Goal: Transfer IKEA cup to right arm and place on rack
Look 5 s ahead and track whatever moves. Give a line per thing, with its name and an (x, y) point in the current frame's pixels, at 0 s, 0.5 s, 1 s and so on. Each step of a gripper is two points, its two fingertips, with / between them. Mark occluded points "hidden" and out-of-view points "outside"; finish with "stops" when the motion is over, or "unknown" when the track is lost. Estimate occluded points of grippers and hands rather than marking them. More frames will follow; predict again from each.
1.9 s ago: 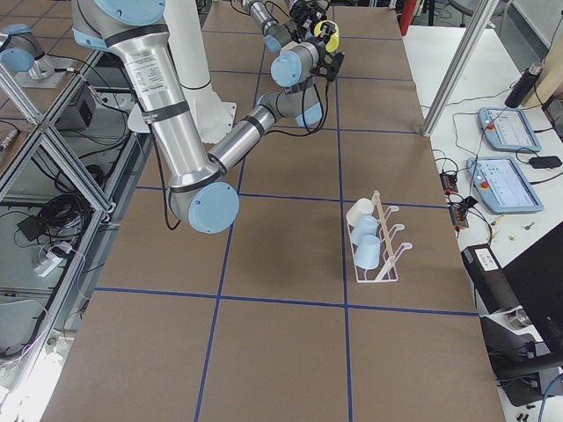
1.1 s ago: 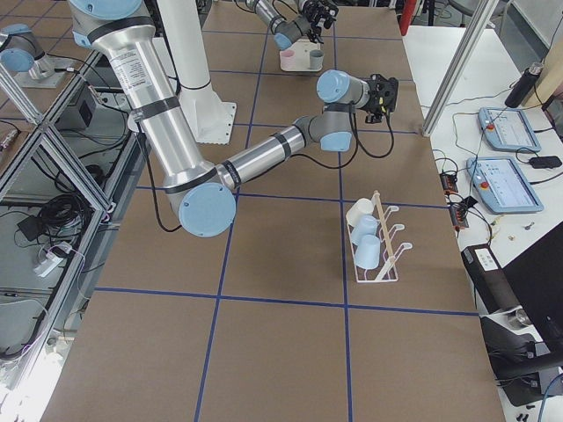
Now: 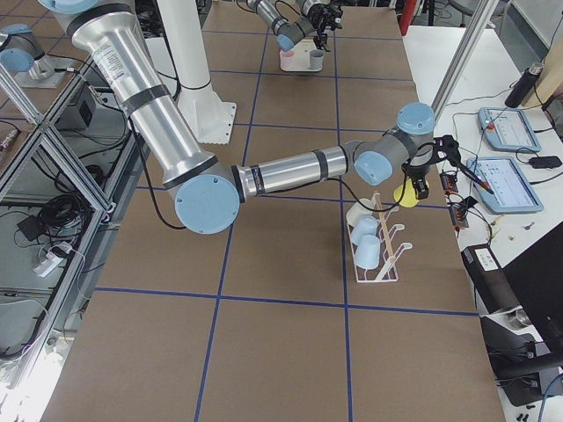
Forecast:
yellow cup: (406, 193) (401, 200) (395, 207) (393, 213) stops
robot's left gripper: (328, 49)/(339, 28) (328, 50)/(339, 29) (328, 51)/(339, 30) (328, 51)/(339, 30) (329, 54)/(337, 35) (330, 52)/(332, 47) (317, 39)/(315, 44) (302, 35)/(301, 42) (288, 44)/(287, 52) (285, 47)/(284, 55) (286, 51)/(285, 55)
robot's right gripper: (413, 179)/(419, 196) (409, 189)/(414, 206) (401, 194)/(406, 210) (396, 195)/(401, 214) (398, 181)/(404, 205) (403, 161)/(406, 185) (398, 162)/(398, 187) (391, 156)/(390, 182) (389, 143)/(387, 169) stops

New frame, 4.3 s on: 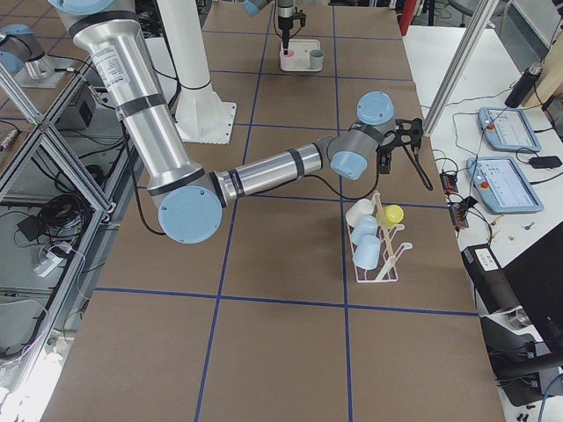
pink cup: (287, 59) (286, 58) (285, 57) (292, 53) (299, 48) (306, 44) (310, 36) (314, 29) (313, 27) (310, 28) (306, 30)
robot's left gripper: (286, 47)/(285, 54) (285, 50)/(285, 55) (285, 51)/(285, 51) (293, 32)/(293, 33) (305, 31)/(305, 31) (305, 41)/(305, 40) (309, 42)/(309, 41) (313, 37)/(314, 37) (311, 33)/(312, 32) (309, 31)/(310, 31) (302, 34)/(302, 34)
robot's right gripper: (389, 143)/(387, 169) (388, 144)/(386, 170) (388, 145)/(386, 171) (387, 141)/(385, 167) (378, 114)/(372, 140) (363, 86)/(353, 112) (346, 63)/(333, 88) (333, 44)/(320, 68) (323, 35)/(310, 59) (315, 24)/(305, 48) (312, 21)/(301, 45)

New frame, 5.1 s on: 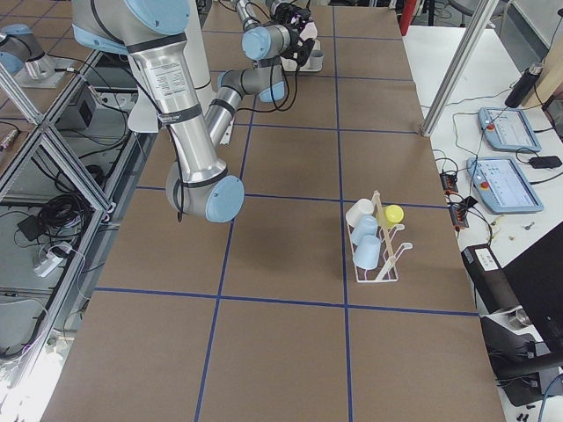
pink cup: (305, 31) (300, 28) (295, 26) (292, 25) (292, 25) (292, 25) (292, 25) (292, 25) (294, 27) (301, 34) (309, 42)
robot's left gripper: (299, 34)/(299, 34) (291, 34)/(291, 33) (288, 34)/(288, 33) (288, 35)/(288, 34) (288, 35)/(289, 34) (288, 35)/(289, 34) (289, 35)/(289, 34) (289, 35)/(289, 34) (289, 35)/(289, 34) (287, 41)/(292, 29) (287, 46)/(294, 22)
robot's right gripper: (310, 20)/(300, 45) (307, 19)/(297, 44) (307, 19)/(297, 44) (306, 19)/(296, 44) (306, 19)/(296, 44) (306, 19)/(296, 44) (306, 19)/(296, 43) (306, 19)/(296, 43) (305, 23)/(298, 40) (305, 22)/(298, 40) (320, 32)/(312, 50)

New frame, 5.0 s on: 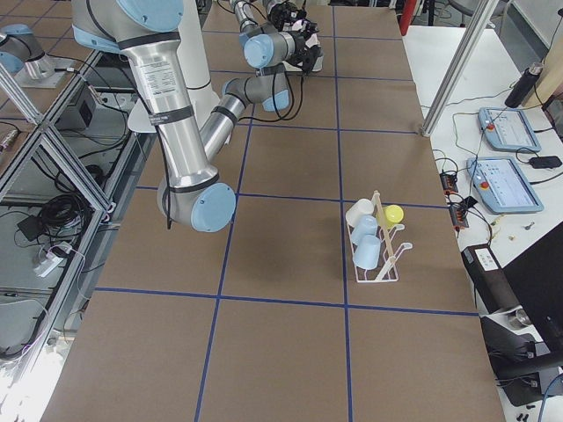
pink cup: (308, 40) (350, 99) (392, 157) (408, 203) (410, 220) (408, 220) (404, 222) (401, 225) (399, 228) (398, 230) (398, 233)
robot's left gripper: (287, 46)/(294, 22) (289, 47)/(296, 23) (290, 48)/(297, 25) (293, 51)/(300, 28) stops
robot's right gripper: (319, 31)/(311, 49) (369, 81)/(363, 101) (408, 144)/(409, 163) (417, 201)/(425, 218) (421, 208)/(429, 225) (416, 207)/(424, 224) (412, 210)/(419, 226) (407, 213)/(414, 229) (405, 215)/(412, 231) (402, 217)/(409, 233) (403, 207)/(412, 228)

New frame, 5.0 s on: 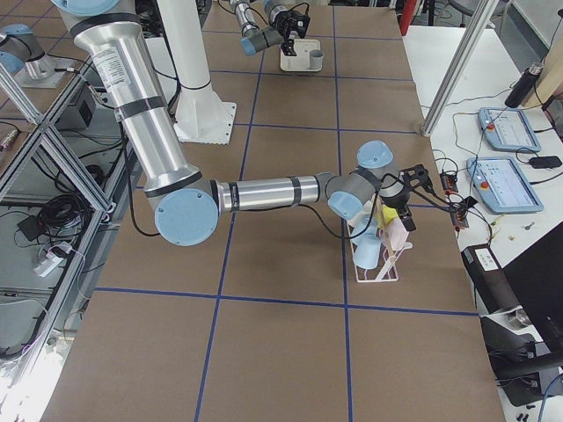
grey cup: (316, 59) (316, 59) (316, 59) (316, 59) (316, 59) (316, 59) (316, 59) (316, 60) (318, 57) (320, 49) (323, 40)
robot's left gripper: (294, 53)/(302, 30) (302, 55)/(307, 33) (321, 57)/(320, 47) (329, 41)/(326, 44) (323, 35)/(318, 42) (319, 38)/(315, 45) (318, 44)/(315, 50) (321, 50)/(318, 55) (318, 55)/(318, 55) (324, 31)/(324, 31) (328, 27)/(328, 27)
robot's right gripper: (403, 207)/(412, 228) (402, 176)/(408, 198) (392, 147)/(395, 171) (383, 145)/(384, 169) (379, 148)/(381, 172) (377, 146)/(379, 169) (376, 146)/(378, 169) (376, 147)/(378, 170) (376, 146)/(378, 169) (375, 144)/(377, 167) (365, 116)/(362, 139)

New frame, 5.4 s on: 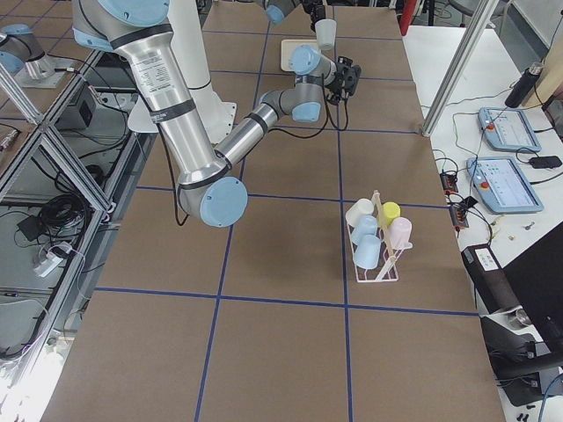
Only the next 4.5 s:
grey cup: (325, 33) (324, 27) (322, 20) (322, 19) (323, 18) (324, 18) (324, 18) (325, 20) (335, 27) (345, 34)
robot's left gripper: (324, 38)/(325, 38) (321, 37)/(322, 36) (319, 31)/(320, 30) (320, 27)/(320, 26) (320, 27)/(321, 26) (321, 27)/(321, 26) (321, 27)/(322, 26) (322, 28)/(323, 26) (318, 37)/(329, 14) (319, 41)/(330, 16)
robot's right gripper: (352, 74)/(344, 98) (343, 20)/(333, 48) (339, 7)/(330, 36) (337, 7)/(328, 35) (336, 6)/(327, 34) (334, 6)/(325, 35) (333, 6)/(324, 34) (330, 10)/(324, 30) (330, 11)/(323, 31) (348, 25)/(341, 46)

